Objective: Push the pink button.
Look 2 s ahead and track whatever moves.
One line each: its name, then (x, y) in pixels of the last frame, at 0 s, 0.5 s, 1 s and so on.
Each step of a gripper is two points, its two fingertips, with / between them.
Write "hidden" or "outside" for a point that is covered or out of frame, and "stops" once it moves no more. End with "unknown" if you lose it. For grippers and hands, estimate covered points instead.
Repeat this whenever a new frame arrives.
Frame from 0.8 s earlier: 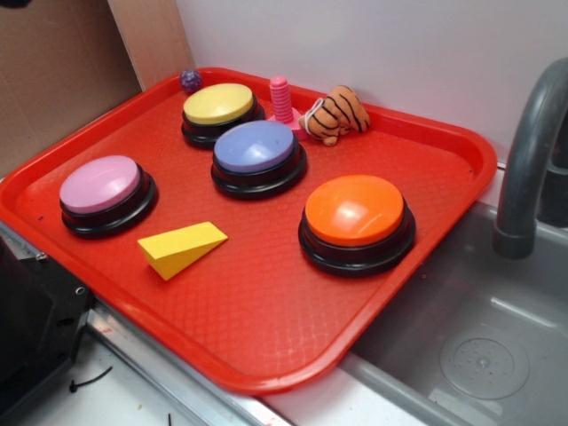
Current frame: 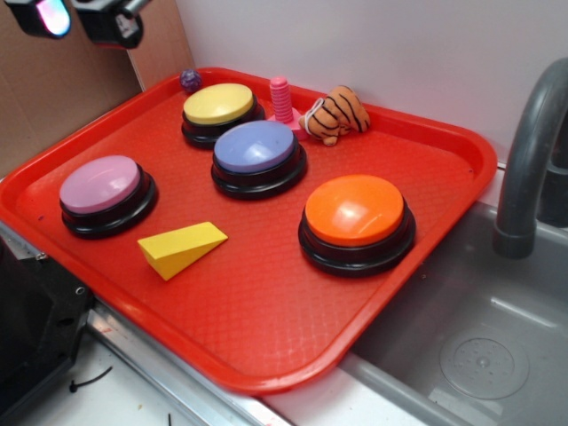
robot's right gripper: (62, 35)/(120, 42) (75, 135)/(125, 147) (76, 175)/(121, 192) (75, 139)/(122, 153) (68, 115)/(117, 128)

